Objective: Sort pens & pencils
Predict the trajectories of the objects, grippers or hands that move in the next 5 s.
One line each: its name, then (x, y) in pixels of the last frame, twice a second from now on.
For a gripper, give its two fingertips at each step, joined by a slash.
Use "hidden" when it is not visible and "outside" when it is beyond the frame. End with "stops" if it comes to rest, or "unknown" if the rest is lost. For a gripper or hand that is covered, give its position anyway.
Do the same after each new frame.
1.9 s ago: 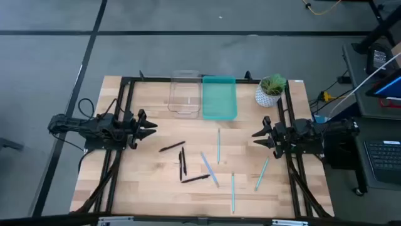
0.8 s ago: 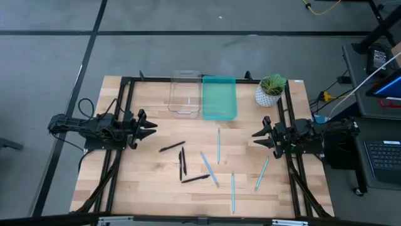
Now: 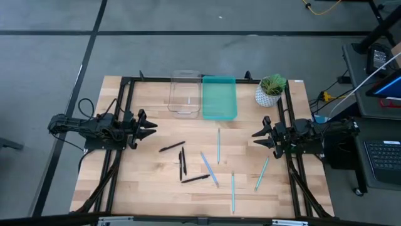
robot's left gripper: (158, 126)/(156, 131) (158, 126)/(156, 131) (158, 126)/(156, 131) (158, 126)/(156, 131) (158, 126)/(156, 130) (157, 123)/(157, 127) (140, 100)/(141, 105) (161, 104)/(162, 109) (173, 109)/(174, 114) stops
robot's right gripper: (254, 141)/(252, 136) (254, 141)/(252, 136) (254, 141)/(252, 137) (254, 143)/(252, 136) (255, 143)/(252, 135) (254, 142)/(252, 134) (258, 133)/(256, 125) (263, 124)/(263, 116) (254, 128)/(258, 122) (263, 153)/(270, 149) (265, 170)/(267, 163)

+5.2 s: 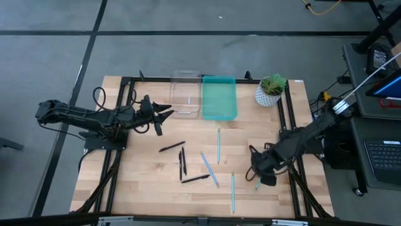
teal pencil: (262, 174) (262, 174) hidden (256, 170) (247, 166) hidden (233, 149) (230, 148) stops
teal pencil: (232, 193) (232, 193) (232, 193) (232, 193) (229, 192) (223, 192) stops
robot's right gripper: (265, 173)/(266, 164) (267, 173)/(265, 165) (265, 173)/(265, 164) (259, 170)/(259, 162) (246, 161)/(248, 155) (237, 158)/(238, 148) (232, 154)/(235, 144) (230, 152)/(237, 147) (227, 153)/(231, 145) (230, 152)/(232, 143) (231, 152)/(233, 146)

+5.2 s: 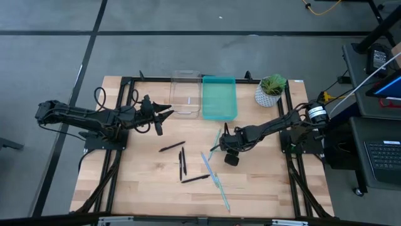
teal pencil: (229, 150) hidden hidden hidden (227, 171) (226, 170) (226, 167) (225, 162) (225, 159) stops
robot's left gripper: (172, 106)/(174, 110) (172, 106)/(174, 110) (172, 106)/(174, 110) (172, 107)/(174, 111) (172, 107)/(174, 111) (172, 106)/(174, 111) (172, 106)/(174, 111) (172, 106)/(174, 111) (172, 107)/(174, 111) (179, 115)/(181, 120) (199, 127)/(201, 132)
robot's right gripper: (231, 152)/(232, 149) (231, 151)/(231, 151) (231, 150)/(231, 150) (238, 158)/(238, 158) (234, 174)/(234, 174) (237, 180)/(237, 180) (238, 170)/(239, 170) (238, 160)/(238, 160) (237, 151)/(237, 151) (235, 142)/(236, 142) (235, 141)/(235, 141)

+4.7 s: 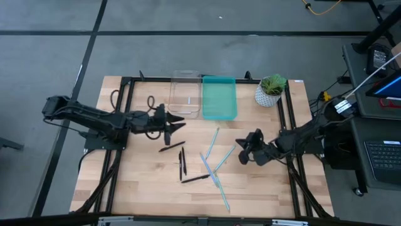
robot's left gripper: (185, 120)/(187, 124) (207, 134)/(208, 139) (210, 136)/(212, 141) (211, 136)/(212, 141) (211, 144)/(212, 149) (218, 154)/(220, 161) (219, 160)/(222, 167) (219, 162)/(222, 170) (218, 162)/(220, 168) (221, 164)/(221, 164) (220, 163)/(220, 163)

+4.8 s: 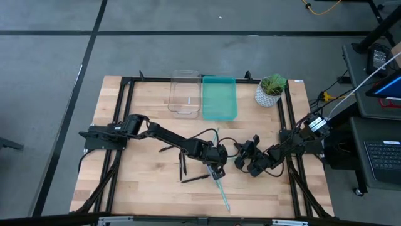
teal pencil: (221, 161) hidden hidden hidden (216, 102) stops
robot's left gripper: (221, 163)/(221, 164) (219, 161)/(219, 161) (219, 121)/(219, 121) (217, 98)/(217, 98) (216, 95)/(220, 97) (206, 101)/(209, 105) (182, 116)/(185, 121) (168, 122)/(171, 126) (182, 130)/(184, 134) (186, 132)/(188, 136) (186, 134)/(188, 138)
robot's right gripper: (234, 145)/(234, 144) (232, 142)/(235, 136) (244, 139)/(245, 131) (243, 140)/(245, 133) (243, 141)/(245, 133) (242, 141)/(244, 133) (227, 147)/(228, 139) (212, 145)/(214, 138) (206, 148)/(208, 142) (205, 144)/(209, 139) (208, 143)/(212, 140)

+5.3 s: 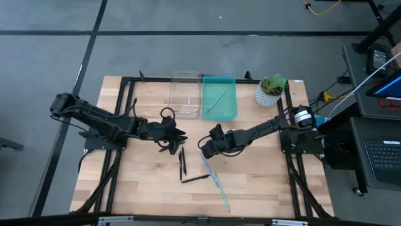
robot's right gripper: (209, 144)/(214, 141) (210, 142)/(215, 140) (212, 143)/(217, 141) (216, 148)/(218, 145) (221, 157)/(221, 152) (228, 164)/(225, 160) (231, 166)/(229, 163) (230, 165)/(228, 162) stops

